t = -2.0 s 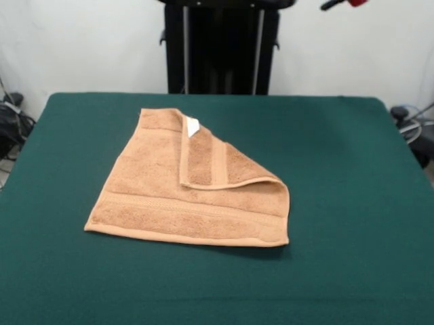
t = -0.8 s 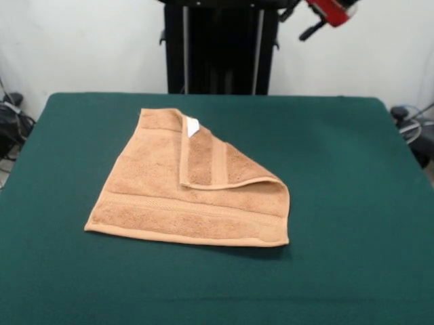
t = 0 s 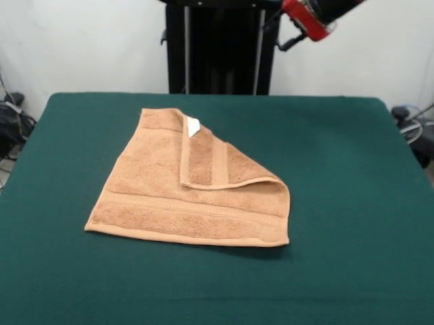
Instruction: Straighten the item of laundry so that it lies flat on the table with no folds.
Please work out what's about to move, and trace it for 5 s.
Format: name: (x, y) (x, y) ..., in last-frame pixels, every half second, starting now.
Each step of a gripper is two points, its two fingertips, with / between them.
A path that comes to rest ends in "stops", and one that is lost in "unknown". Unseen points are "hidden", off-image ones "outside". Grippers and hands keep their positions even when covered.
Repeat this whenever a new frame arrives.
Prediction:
gripper: (278, 49)/(264, 36) (276, 49)/(262, 36) (276, 51)/(262, 38) (280, 57)/(265, 44) (278, 67)/(264, 54) (278, 76)/(264, 64) (274, 80)/(259, 67) (276, 89)/(261, 78) (276, 92)/(262, 80) (280, 96)/(265, 85) (284, 110)/(268, 98)

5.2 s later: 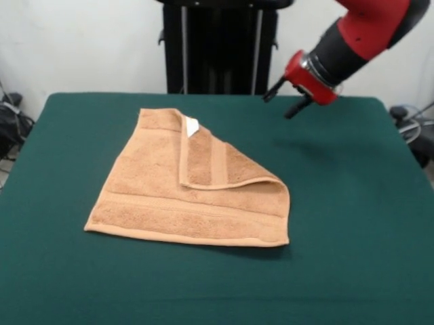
gripper: (284, 116)/(268, 105) (283, 128)/(267, 117) (288, 132)/(272, 121) (291, 135)/(275, 125) (279, 137)/(262, 127) (275, 141)/(258, 131) (268, 142)/(251, 132) (251, 143)/(234, 134) (235, 148)/(217, 139) (224, 153)/(205, 145) (224, 154)/(206, 146)

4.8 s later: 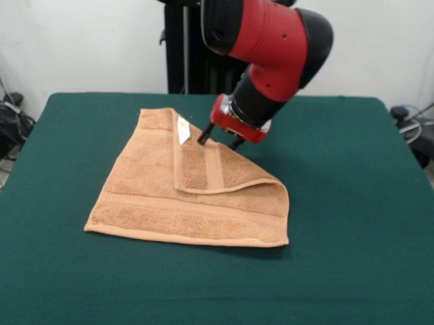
gripper: (223, 154)/(205, 146) (225, 150)/(207, 143) (233, 123)/(215, 115) (240, 109)/(222, 101) (235, 125)/(217, 118) (231, 147)/(213, 140) (228, 153)/(209, 146) (227, 160)/(208, 153) stops

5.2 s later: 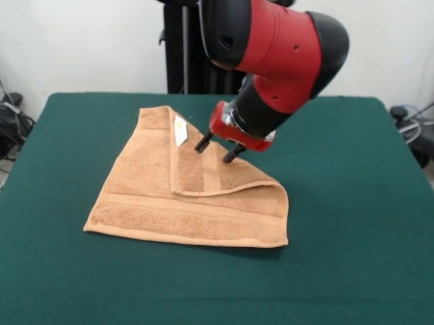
gripper: (224, 161)/(205, 154) (218, 170)/(197, 163) (227, 182)/(205, 175) (228, 183)/(206, 176) (228, 188)/(207, 182) (236, 178)/(216, 172) (240, 172)/(218, 166) (241, 171)/(219, 165) (246, 170)/(224, 164) (263, 170)/(242, 164) (264, 172)/(243, 167)

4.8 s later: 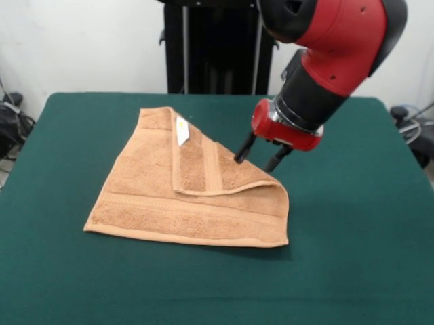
gripper: (265, 170)/(244, 165) (263, 173)/(243, 168) (264, 173)/(245, 168) (266, 176)/(246, 170) (266, 187)/(245, 181) (267, 200)/(246, 195) (270, 202)/(249, 198) (274, 200)/(253, 197) (272, 201)/(252, 197) (268, 204)/(248, 200) (267, 203)/(246, 199)

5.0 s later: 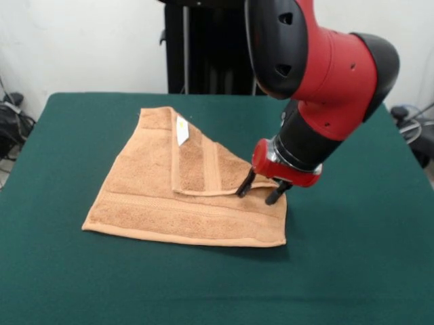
gripper: (267, 203)/(246, 199) (258, 190)/(238, 184) (253, 187)/(232, 180) (254, 190)/(234, 184) (255, 190)/(234, 184) (255, 190)/(234, 184) (246, 187)/(246, 187) (249, 188)/(249, 188) (257, 190)/(242, 186) (261, 191)/(241, 186) (261, 192)/(241, 186)

